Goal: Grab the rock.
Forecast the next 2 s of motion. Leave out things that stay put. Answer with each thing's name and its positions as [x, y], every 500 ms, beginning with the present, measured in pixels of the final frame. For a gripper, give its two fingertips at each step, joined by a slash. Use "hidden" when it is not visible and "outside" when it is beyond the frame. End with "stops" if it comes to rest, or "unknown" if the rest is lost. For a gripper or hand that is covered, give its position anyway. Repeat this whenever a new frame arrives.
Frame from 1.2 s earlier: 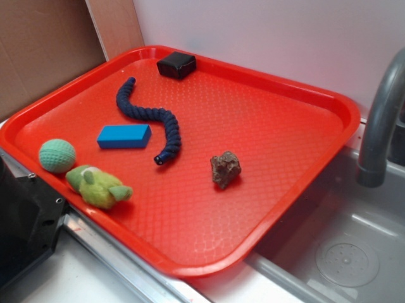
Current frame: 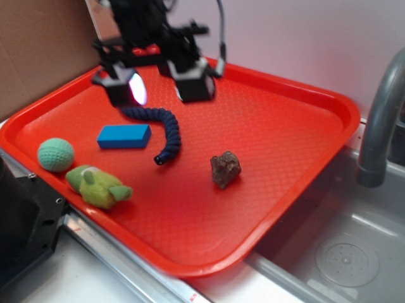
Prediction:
brown rock: [225, 170] [227, 174] [228, 179] [228, 181] [225, 184]
robot's right gripper: [144, 105]/[198, 101] [182, 153]/[236, 155] [188, 140]/[241, 133] [215, 170]/[269, 172] [221, 185]/[262, 191]

